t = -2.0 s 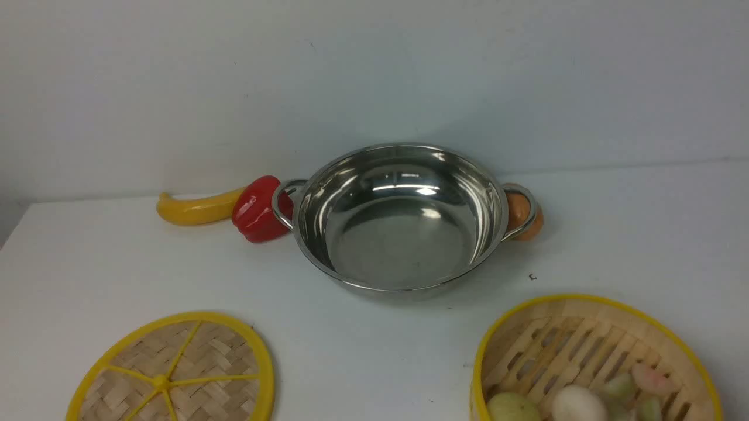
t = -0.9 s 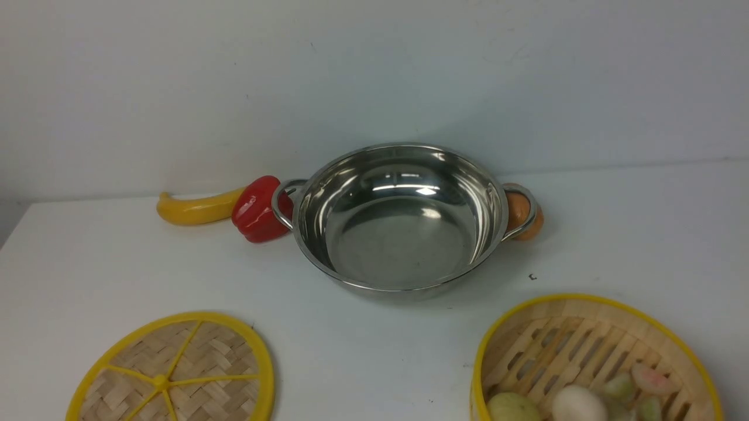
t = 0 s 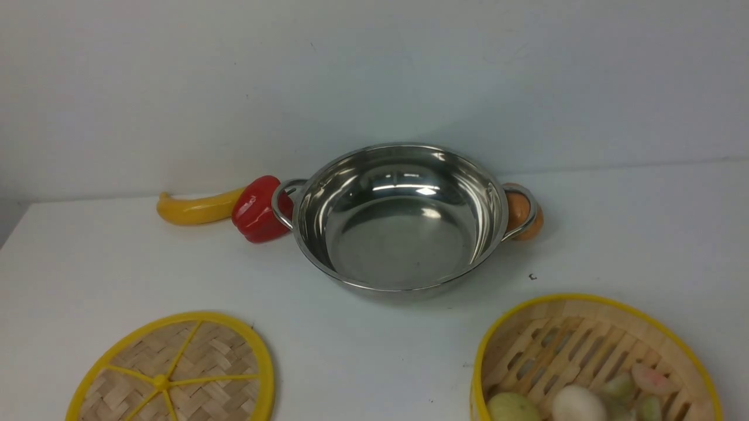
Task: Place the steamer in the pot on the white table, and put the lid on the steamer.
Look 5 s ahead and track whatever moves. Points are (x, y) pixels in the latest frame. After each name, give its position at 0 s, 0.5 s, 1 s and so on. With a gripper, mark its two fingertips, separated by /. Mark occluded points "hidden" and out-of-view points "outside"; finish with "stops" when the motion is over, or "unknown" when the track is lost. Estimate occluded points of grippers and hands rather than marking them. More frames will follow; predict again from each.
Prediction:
yellow-rimmed bamboo steamer with dumplings: (597, 394) (597, 394) (597, 394) (597, 394) (597, 394) (597, 394) (597, 394) (619, 400) (604, 262) (473, 185) (419, 156)
robot's right gripper: outside outside outside (704, 363)/(730, 358) (691, 382)/(721, 377) (690, 396)/(720, 391) (694, 400)/(713, 397) (710, 385)/(716, 384) (693, 226)/(699, 225) (541, 147)/(546, 146) (489, 144)/(493, 144)

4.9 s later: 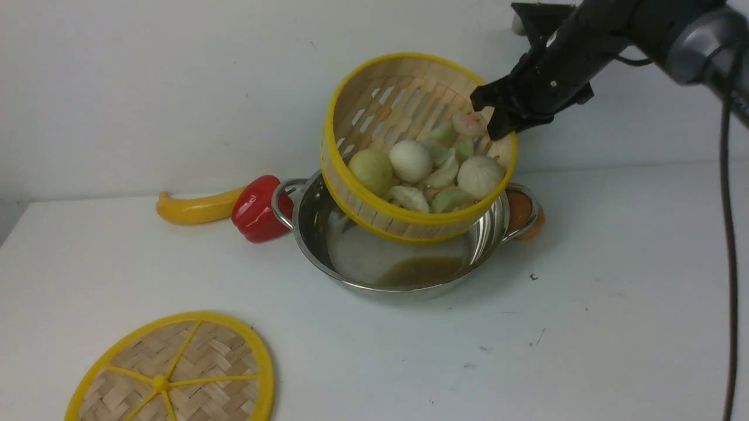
yellow-rimmed bamboo steamer with dumplings: (419, 147) (419, 193) (413, 200) (407, 207) (403, 213) stops
robot's right gripper: (491, 137)/(495, 136) (486, 175)/(490, 175) (463, 176)/(477, 175) (468, 160)/(494, 157) outside outside outside outside outside outside outside

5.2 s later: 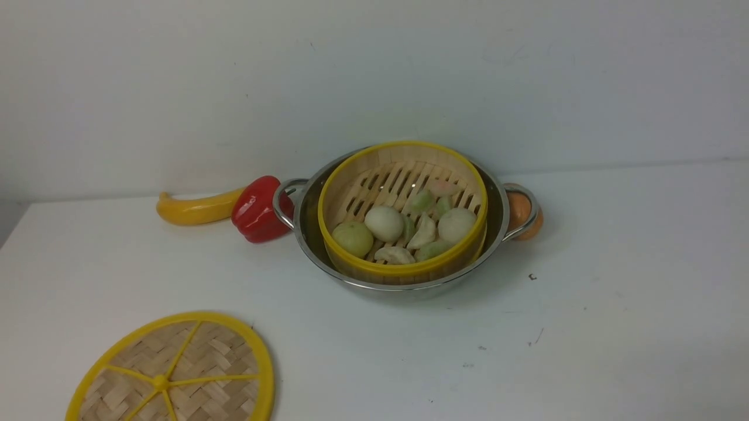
robot's left gripper: outside outside outside/(8, 372) outside/(10, 356) (65, 348)/(124, 336) (85, 349)/(144, 338) outside (102, 380)/(137, 380) (135, 363)/(171, 365) (151, 370)/(182, 372) (152, 363)/(183, 365)

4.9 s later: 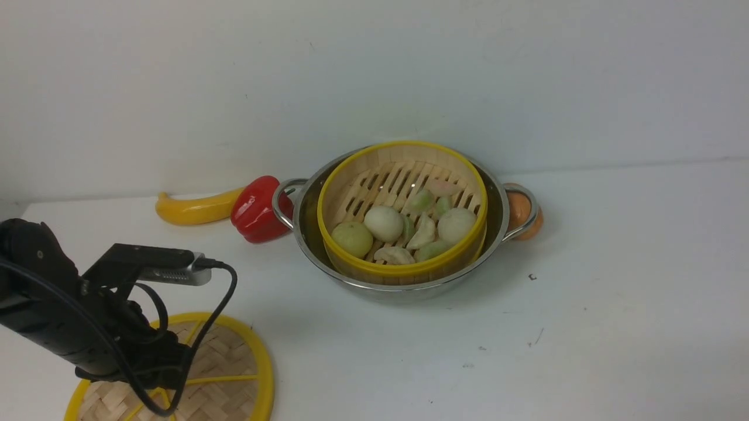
yellow-rimmed woven bamboo lid: (167, 391) (167, 391) (167, 391) (167, 391) (170, 364) (215, 268) (313, 164) (379, 193) (396, 193) (400, 193) (403, 193)
robot's left gripper: (152, 363)/(183, 365) (152, 370)/(183, 371) (155, 364)/(181, 366) (160, 374)/(182, 375) (166, 373)/(176, 373) (176, 181)/(187, 182) (329, 116)/(337, 120) (383, 152)/(390, 158) (407, 156)/(413, 162) (407, 162)/(413, 168) (411, 155)/(418, 161)

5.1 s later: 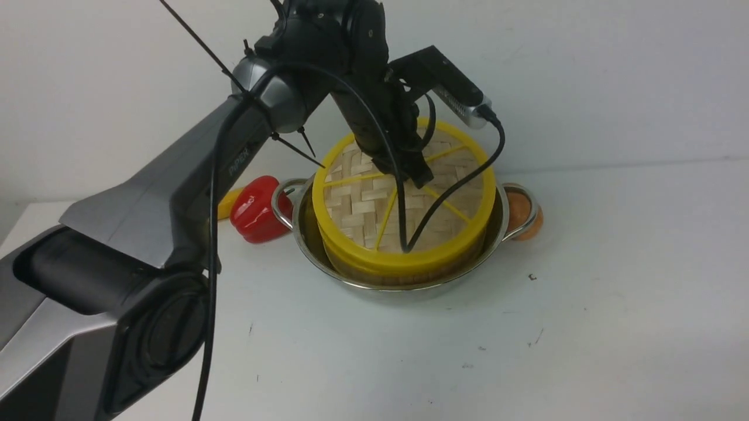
robot's left gripper: (411, 159)/(418, 165) (410, 162)/(416, 168) (404, 160)/(411, 166) (409, 161)/(415, 166) (405, 163)/(412, 169) (403, 165)/(410, 170) (403, 165)/(410, 171) (385, 154)/(413, 182) (333, 15)/(374, 31) outside outside

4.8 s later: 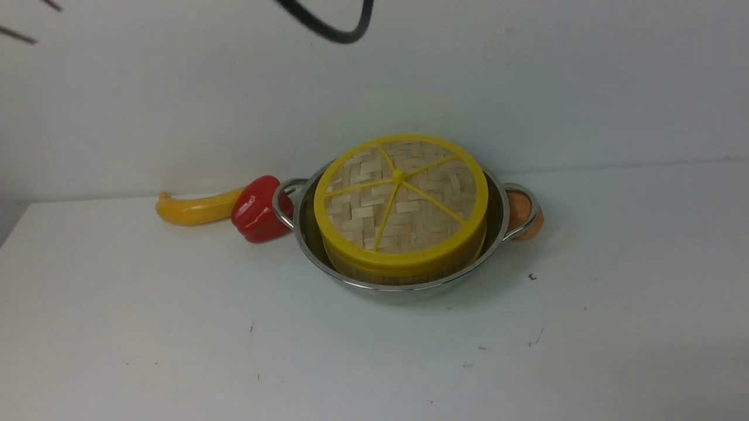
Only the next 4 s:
robot's left gripper: outside (61, 157)/(75, 156) (1, 381)/(24, 381) outside outside stops

